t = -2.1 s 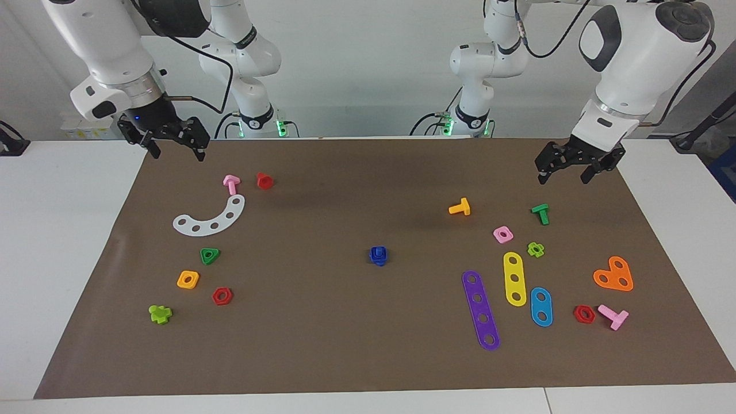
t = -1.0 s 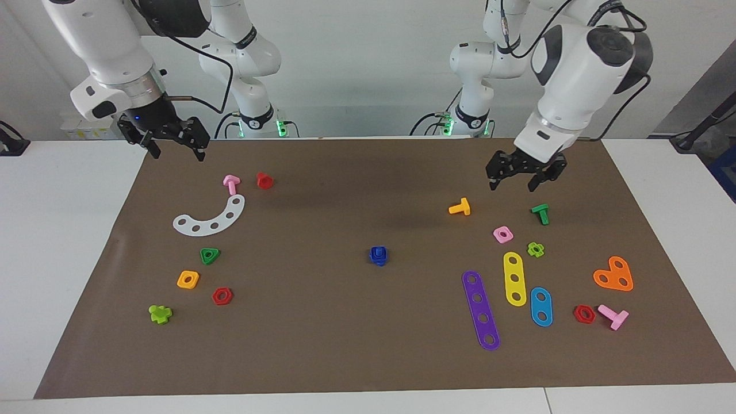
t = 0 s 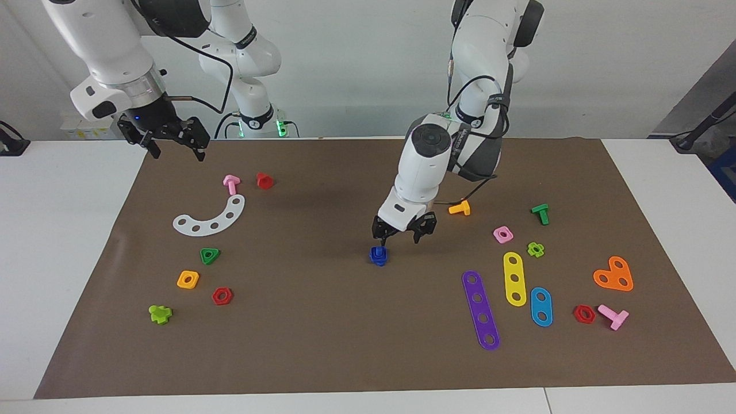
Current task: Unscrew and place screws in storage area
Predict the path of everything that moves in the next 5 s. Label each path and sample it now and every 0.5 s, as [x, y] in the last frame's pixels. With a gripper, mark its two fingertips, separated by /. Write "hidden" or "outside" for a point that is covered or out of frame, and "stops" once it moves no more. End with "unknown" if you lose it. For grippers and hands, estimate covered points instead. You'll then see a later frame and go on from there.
blue square nut: [378, 253] [378, 253] [378, 253] [378, 253] [378, 252] [379, 252] [379, 250] [382, 247] [411, 255] [471, 254] [469, 250]
robot's left gripper: [385, 242]/[415, 240] [376, 261]/[405, 260] [367, 259]/[394, 259] [366, 258]/[391, 258] [368, 255]/[391, 255] [370, 255]/[389, 255] [371, 255]/[386, 255] [371, 249]/[387, 249] [403, 256]/[420, 255] [466, 250]/[483, 251] [462, 248]/[477, 249]

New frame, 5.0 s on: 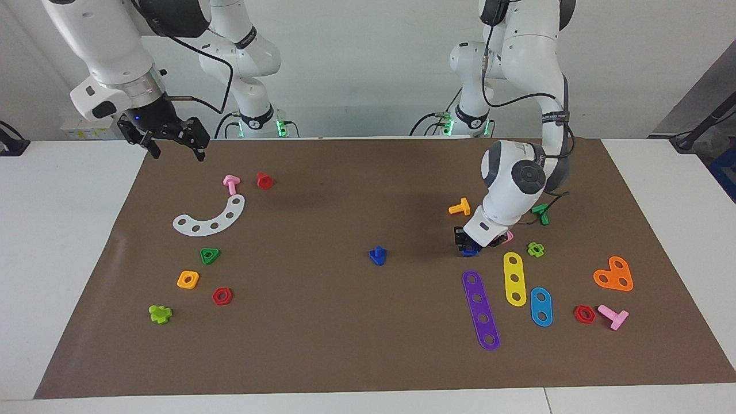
robot's left gripper: [462, 248]/[477, 249] [458, 244]/[477, 245] [459, 244]/[490, 246] [524, 238]/[557, 235] [544, 201]/[580, 198] [545, 183]/[584, 181] stops
robot's right gripper: [159, 155]/[200, 158] [159, 155]/[200, 158] [159, 155]/[200, 158] [159, 155]/[200, 158] [159, 155]/[200, 158] [158, 155]/[200, 158] [175, 172]/[216, 174] [298, 205]/[335, 207] [354, 244]/[388, 245] [372, 255]/[392, 255] [370, 255]/[386, 255]

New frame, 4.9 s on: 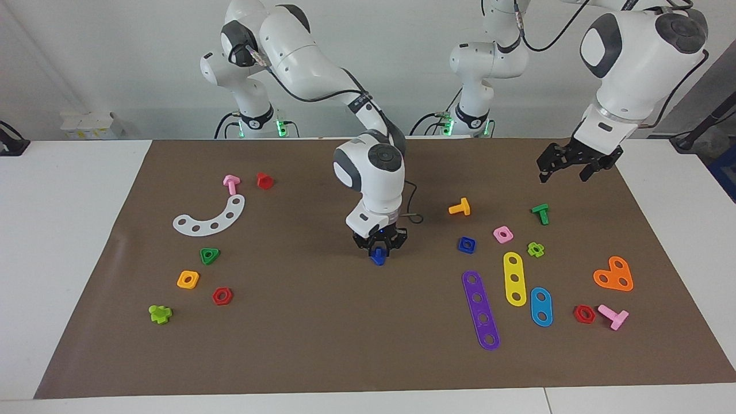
blue triangle-head screw: [377, 256] [377, 256] [378, 256] [361, 257] [273, 247] [246, 249] [240, 254] [240, 260] stops
robot's right gripper: [370, 255]/[386, 255] [371, 255]/[386, 255] [374, 255]/[384, 255] [367, 257]/[373, 257] [260, 242]/[267, 242] [231, 250]/[237, 250] [233, 251]/[240, 252] [234, 255]/[241, 255] [175, 188]/[213, 193] [145, 147]/[184, 155] [160, 148]/[199, 152]

